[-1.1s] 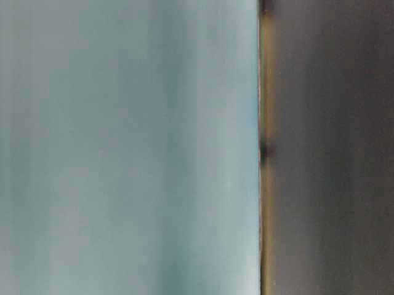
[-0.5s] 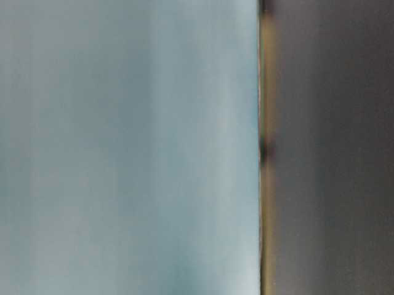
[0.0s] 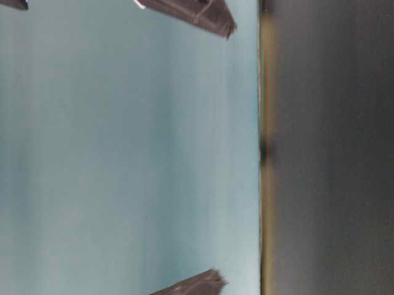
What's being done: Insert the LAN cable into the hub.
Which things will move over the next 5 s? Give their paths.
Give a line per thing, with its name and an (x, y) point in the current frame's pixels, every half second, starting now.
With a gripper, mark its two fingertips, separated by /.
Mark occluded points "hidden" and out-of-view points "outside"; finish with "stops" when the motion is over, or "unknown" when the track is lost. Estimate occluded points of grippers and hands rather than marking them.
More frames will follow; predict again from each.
grey USB hub: hidden hidden hidden hidden hidden hidden (329, 239) (326, 251) (325, 251) (320, 246) (307, 232)
left gripper: (224, 281)/(217, 272) (262, 281)/(255, 271) (331, 281)/(324, 273) (385, 273)/(381, 265) (393, 257)/(393, 247) (384, 248)/(382, 235) (341, 248)/(326, 238) (339, 268)/(324, 255) (340, 269)/(324, 256) (335, 261)/(319, 248) (322, 239)/(307, 226)
right gripper: (235, 29)/(228, 37) (210, 47)/(203, 54) (188, 62)/(180, 68) (181, 65)/(173, 71) (186, 61)/(178, 68) (216, 45)/(208, 52) (300, 33)/(286, 44) (392, 84)/(367, 94) (393, 91)/(384, 101) (383, 98)/(379, 107) (353, 106)/(339, 111)

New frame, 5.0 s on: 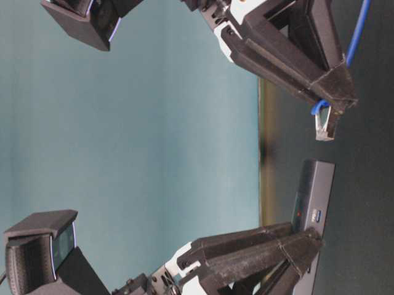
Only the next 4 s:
grey USB hub: (307, 232) (305, 226) (311, 224) (317, 221) (315, 215) (318, 212) (343, 221) (369, 231) (382, 234)
blue LAN cable: (345, 72) (344, 75) (346, 75) (349, 75) (361, 75) (365, 75) (366, 94) (383, 138) (389, 155)
left gripper: (322, 240)/(307, 227) (321, 228)/(306, 215) (328, 226)/(312, 213) (335, 224)/(318, 210) (338, 207)/(322, 193) (341, 201)/(325, 187) (362, 219)/(347, 205) (386, 235)/(374, 224) (393, 243)/(387, 232)
right gripper: (353, 105)/(339, 111) (352, 113)/(338, 117) (353, 114)/(339, 118) (354, 115)/(340, 119) (367, 110)/(352, 114) (372, 110)/(357, 115) (373, 99)/(352, 108) (385, 65)/(353, 82) (377, 39)/(341, 63)

